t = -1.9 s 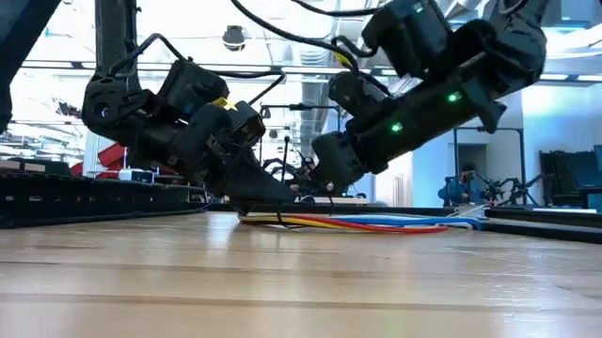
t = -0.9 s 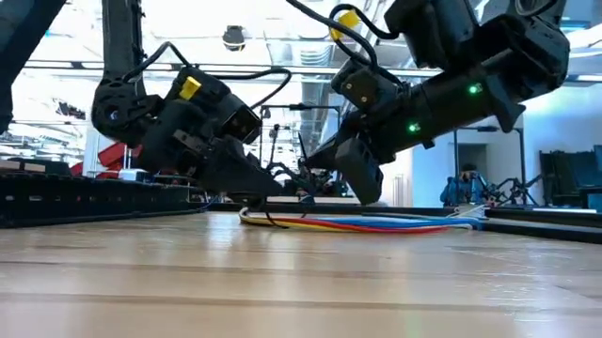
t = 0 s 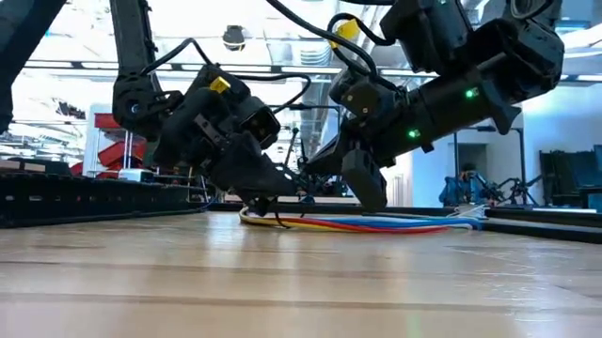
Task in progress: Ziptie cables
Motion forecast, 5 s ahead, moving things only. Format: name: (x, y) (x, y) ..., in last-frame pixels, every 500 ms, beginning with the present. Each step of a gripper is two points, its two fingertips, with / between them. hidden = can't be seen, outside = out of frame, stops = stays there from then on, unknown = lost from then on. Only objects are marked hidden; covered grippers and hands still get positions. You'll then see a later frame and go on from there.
black zip tie: (291, 198) (290, 199) (292, 199) (294, 200) (293, 203) (291, 206) (291, 209) stops
left gripper: (294, 193)/(295, 189) (295, 192)/(296, 188) (297, 193)/(298, 188) (301, 193)/(302, 188) (305, 192)/(307, 187) (306, 193)/(308, 187) (305, 195)/(307, 189) stops
right gripper: (307, 170)/(304, 166) (307, 171)/(304, 167) (310, 174)/(307, 170) (313, 172)/(310, 169) (312, 175)/(309, 171) (312, 187)/(307, 184) (317, 204)/(309, 200) (322, 218)/(314, 214) (343, 221)/(335, 217) (343, 218)/(337, 214) (341, 215)/(337, 210)

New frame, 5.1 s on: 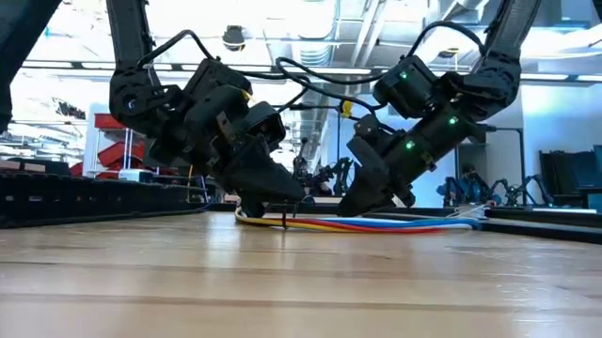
left gripper: (303, 198)/(305, 192) (303, 198)/(305, 193) (304, 199)/(305, 193) (303, 199)/(305, 193) (302, 199)/(304, 193) (301, 199)/(303, 193) (301, 199)/(302, 193) (303, 197)/(305, 191) (307, 190)/(309, 185) (311, 184)/(313, 178) (315, 182)/(316, 177)
right gripper: (341, 215)/(337, 209) (326, 213)/(322, 207) (310, 211)/(306, 204) (299, 210)/(296, 202) (294, 209)/(292, 201) (290, 209)/(287, 200) (292, 213)/(289, 205) (298, 219)/(293, 213) (300, 221)/(295, 217) stops

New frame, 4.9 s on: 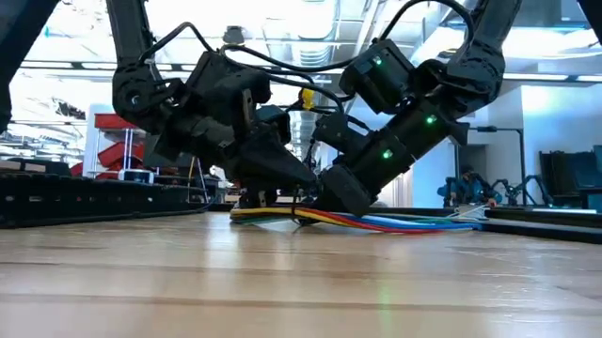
multicolored cable bundle: (348, 219) (343, 215) (342, 214) (341, 212) (341, 212) (340, 211) (339, 210) (339, 210) (339, 209) (338, 207) (336, 202)
black zip tie: (297, 207) (301, 201) (300, 200) (299, 198) (299, 197) (299, 195) (299, 194) (300, 193) (300, 192) (301, 188) (302, 181)
left gripper: (313, 183)/(315, 177) (320, 178)/(322, 173) (318, 177)/(320, 171) (316, 175)/(318, 169) (316, 173)/(318, 168) (317, 171)/(319, 166) (317, 170)/(319, 165) (318, 170)/(320, 165) (319, 170)/(321, 164) stops
right gripper: (302, 223)/(297, 220) (302, 223)/(297, 220) (302, 223)/(297, 220) (302, 223)/(297, 220) (301, 223)/(296, 219) (299, 223)/(295, 219) (298, 222)/(293, 218) (297, 220)/(293, 217) (298, 219)/(293, 215) (299, 212)/(295, 208) (301, 201)/(297, 197)

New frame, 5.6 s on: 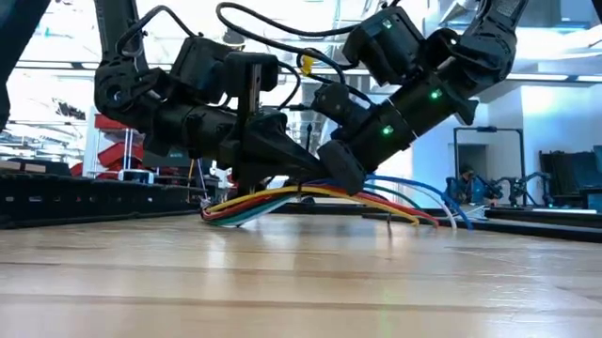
multicolored cable bundle: (334, 197) (334, 195) (334, 194) (334, 194) (333, 192) (333, 193) (334, 198) (335, 201) (335, 202) (336, 203) (337, 213)
black zip tie: (303, 174) (301, 170) (300, 166) (300, 161) (300, 156) (300, 156) (302, 162) (304, 167) (305, 168) (306, 170) (303, 184)
left gripper: (325, 174)/(327, 168) (325, 171)/(327, 166) (324, 169)/(326, 163) (323, 165)/(325, 160) (324, 162)/(324, 155) (322, 163)/(322, 149) (320, 164)/(321, 146) (320, 163)/(321, 148) (321, 162)/(322, 151) (322, 161)/(322, 153) (316, 156)/(317, 150)
right gripper: (303, 188)/(299, 184) (302, 184)/(298, 181) (300, 180)/(296, 176) (299, 171)/(296, 168) (300, 165)/(296, 161) (300, 165)/(296, 161) (301, 165)/(297, 161) (303, 166)/(299, 162) (306, 166)/(302, 162) (309, 167)/(304, 162) (310, 164)/(306, 159)

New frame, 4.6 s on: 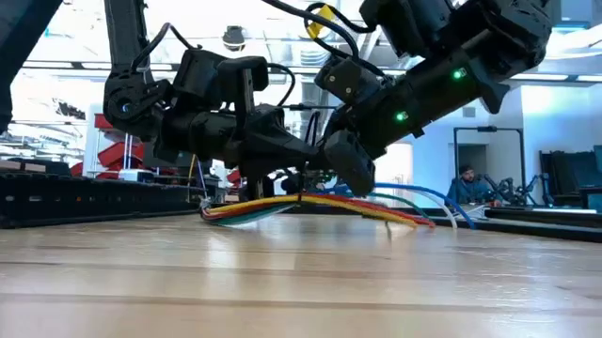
multicolored cable bundle: (336, 203) (338, 215) stops
black zip tie: (306, 170) (303, 188) (302, 194) (303, 195) (304, 195) (304, 198) stops
right gripper: (309, 167)/(305, 162) (310, 163)/(306, 158) (309, 172)/(305, 167) (308, 172)/(303, 167) (307, 172)/(302, 167) (307, 172)/(302, 167) (307, 174)/(302, 169) (307, 176)/(302, 171) (307, 182)/(303, 177) (319, 180)/(315, 175) (327, 183)/(322, 178)

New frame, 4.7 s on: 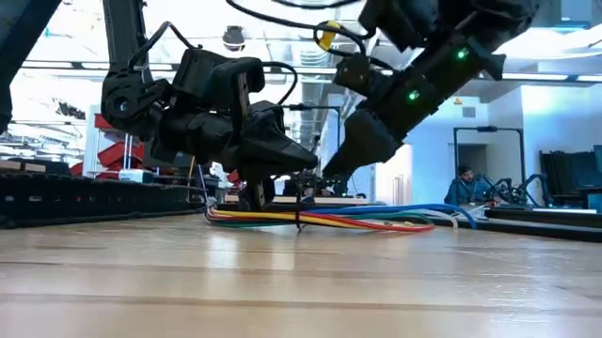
black zip tie: (302, 202) (302, 202) (302, 202) (302, 202) (302, 202) (302, 202) (302, 201) (301, 199) (301, 197) (302, 193) (304, 189)
left gripper: (316, 164)/(318, 159) (316, 164)/(318, 159) (316, 164)/(318, 159) (316, 164)/(318, 158) (316, 163)/(318, 158) (316, 163)/(318, 157) (316, 161)/(318, 155) (316, 158)/(317, 152) (315, 155)/(317, 149) (318, 149)/(319, 143) (321, 143)/(322, 136)
right gripper: (327, 177)/(323, 172) (326, 188)/(322, 182) (331, 212)/(327, 207) (312, 209)/(309, 203) (304, 208)/(301, 201) (303, 208)/(300, 202) (303, 207)/(300, 202) (304, 206)/(301, 202) (305, 206)/(302, 201) (307, 195)/(304, 190) (309, 182)/(307, 177)

